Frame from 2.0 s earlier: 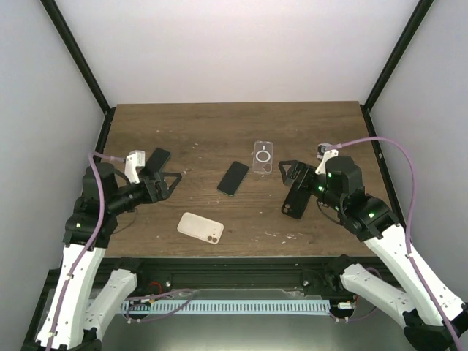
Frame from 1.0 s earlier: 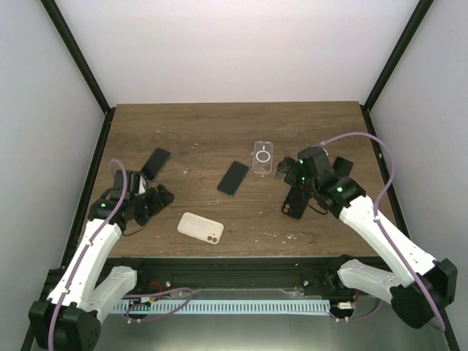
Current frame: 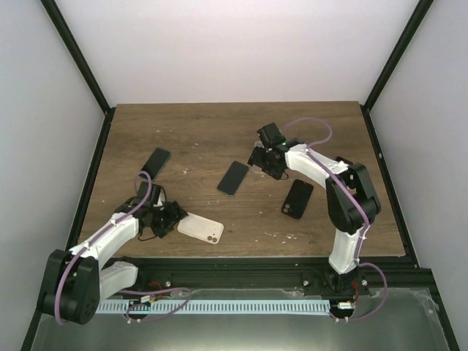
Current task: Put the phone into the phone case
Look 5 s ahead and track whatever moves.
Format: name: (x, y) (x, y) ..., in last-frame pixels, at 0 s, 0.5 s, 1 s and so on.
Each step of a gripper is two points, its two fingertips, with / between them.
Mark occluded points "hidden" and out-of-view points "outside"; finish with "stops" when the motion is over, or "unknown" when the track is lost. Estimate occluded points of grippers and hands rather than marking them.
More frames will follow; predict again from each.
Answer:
black smartphone: (233, 178) (233, 178) (233, 178) (233, 178) (233, 178) (235, 179) (242, 183) (245, 188) (245, 196) (237, 205) (236, 206)
cream phone case: (200, 228) (204, 228) (204, 228) (204, 228) (204, 228) (205, 228) (208, 227) (212, 225) (215, 223) stops
robot's left gripper: (174, 226)/(187, 214) (181, 223)/(193, 211) (177, 220)/(189, 208) (176, 226)/(188, 213) (178, 234)/(189, 221) (181, 234)/(190, 221) (188, 229)/(197, 217) (192, 224)/(197, 217) (195, 210)/(206, 199) (173, 208)/(190, 194) (174, 218)/(191, 204)
robot's right gripper: (252, 162)/(270, 172) (234, 169)/(253, 180) (227, 170)/(246, 179) (225, 172)/(245, 181) (226, 172)/(246, 181) (225, 172)/(245, 182) (234, 179)/(253, 183) (237, 184)/(255, 184) (235, 195)/(253, 193) (223, 200)/(241, 195) (222, 205)/(244, 198)

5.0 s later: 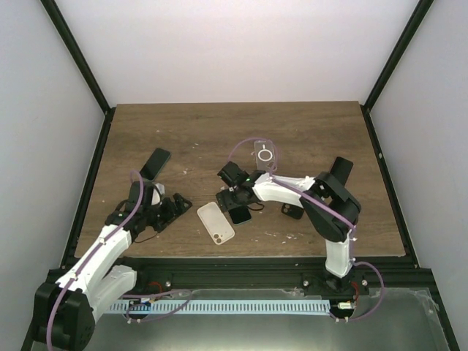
black smartphone: (236, 206) (236, 206) (238, 207) (232, 211) (222, 217) (215, 222) (216, 221) stops
robot's left gripper: (174, 218)/(191, 204) (175, 218)/(191, 205) (177, 218)/(193, 205) (176, 221)/(192, 208) (171, 219)/(187, 205) (171, 219)/(187, 206) (173, 218)/(188, 205) (178, 219)/(191, 207) (183, 217)/(193, 208) (193, 219)/(203, 212) (197, 211)/(205, 205)
robot's right gripper: (221, 205)/(244, 198) (225, 206)/(245, 198) (229, 207)/(247, 200) (212, 205)/(231, 199) (199, 216)/(216, 210) (203, 221)/(220, 214) (204, 221)/(221, 213) (204, 220)/(224, 211) (205, 212)/(225, 204) (225, 220)/(236, 216) (228, 216)/(238, 213)

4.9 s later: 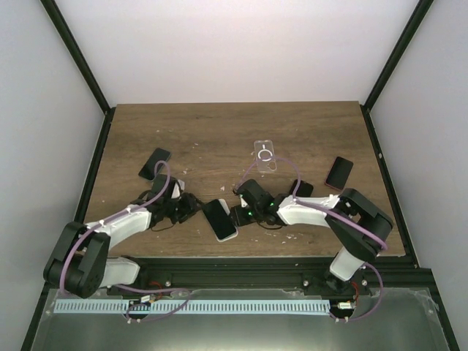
robot's left gripper: (196, 211)/(204, 205) (203, 207)/(206, 205) (208, 203)/(209, 202) (206, 210)/(211, 207) (202, 212)/(210, 208) (206, 204)/(213, 202) (207, 205)/(214, 203) (210, 196)/(218, 194) (212, 198)/(219, 196) stops
robot's right gripper: (229, 218)/(240, 215) (225, 216)/(231, 215) (225, 215)/(230, 214) (225, 214)/(230, 213) (229, 218)/(236, 217) (228, 221)/(235, 220) (228, 223)/(243, 220) (230, 244)/(253, 232) (228, 244)/(250, 231) (229, 242)/(247, 230) (229, 241)/(245, 230)

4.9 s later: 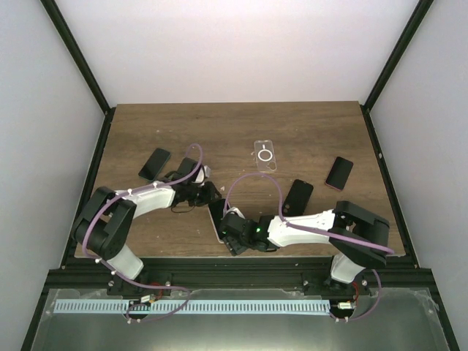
black smartphone: (222, 219) (223, 218) (223, 217) (220, 218) (217, 220) (212, 222) (209, 222) (208, 222) (209, 221) (215, 201) (220, 186)
cream phone case: (222, 221) (223, 219) (223, 218) (221, 219) (217, 220) (212, 222) (210, 222) (209, 222) (210, 222) (216, 202) (220, 187)
robot's left gripper: (216, 199)/(221, 197) (207, 193)/(214, 190) (201, 213)/(208, 210) (206, 214)/(211, 211) (208, 221)/(211, 220) (202, 224)/(206, 222) (201, 224)/(204, 223) (200, 225)/(203, 223) (197, 221)/(206, 216) (197, 201)/(205, 196) (207, 204)/(210, 201)
robot's right gripper: (229, 242)/(245, 231) (228, 234)/(245, 225) (229, 215)/(241, 213) (223, 216)/(234, 216) (217, 215)/(227, 217) (214, 217)/(222, 220) (212, 215)/(219, 218) (212, 218)/(216, 220) (214, 219)/(215, 219) (224, 192)/(224, 192) (229, 186)/(230, 186)

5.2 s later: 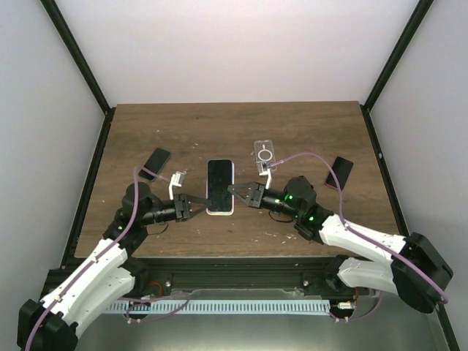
black smartphone: (220, 186) (220, 192) (222, 211) (222, 215) (218, 212) (217, 207) (216, 197) (219, 190) (220, 194) (225, 215) (224, 215)
cream phone case: (220, 187) (220, 192) (222, 212) (222, 215) (218, 212) (217, 207) (216, 198) (219, 192) (221, 195) (225, 216) (224, 216)
robot's left gripper: (211, 204)/(211, 204) (211, 206)/(213, 205) (207, 195)/(208, 196) (209, 193)/(211, 193) (211, 194)/(211, 194) (211, 190)/(213, 189) (208, 183)/(209, 182) (210, 173)/(211, 171) (204, 192)/(210, 187) (193, 209)/(202, 204) (204, 209)/(207, 207)
robot's right gripper: (229, 187)/(230, 188) (229, 191)/(229, 191) (232, 210)/(232, 209) (231, 213)/(231, 212) (226, 209)/(226, 208) (225, 206)/(228, 205) (232, 203)/(243, 210) (228, 199)/(232, 205) (237, 204)/(238, 205) (241, 216)/(242, 216) (240, 216)/(242, 217)

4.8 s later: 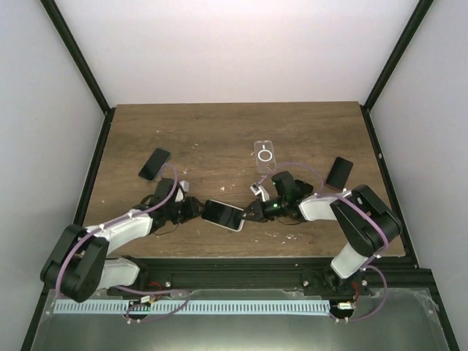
black smartphone: (223, 215) (224, 215) (227, 217) (233, 219) (233, 199) (232, 193) (230, 193) (229, 193) (229, 192) (231, 197) (232, 202)
cream phone case: (223, 216) (224, 216) (227, 219) (233, 220) (233, 200) (232, 194) (230, 194) (229, 194) (229, 194) (231, 198) (232, 202)
robot's left gripper: (198, 210)/(206, 207) (206, 208)/(208, 207) (212, 205)/(213, 205) (215, 206)/(219, 204) (199, 182)/(207, 177) (207, 185)/(209, 180) (208, 180)/(209, 180) (207, 186)/(208, 181) (209, 184)/(209, 183) (212, 184)/(213, 184) (214, 186)/(214, 186)
robot's right gripper: (240, 217)/(241, 217) (240, 217)/(243, 219) (240, 221)/(243, 223) (236, 219)/(237, 220) (237, 198)/(237, 199) (238, 193)/(238, 193) (236, 194)/(235, 195) (235, 192)/(235, 193) (234, 193)/(233, 195) (234, 197)/(233, 199) (232, 200)/(232, 200)

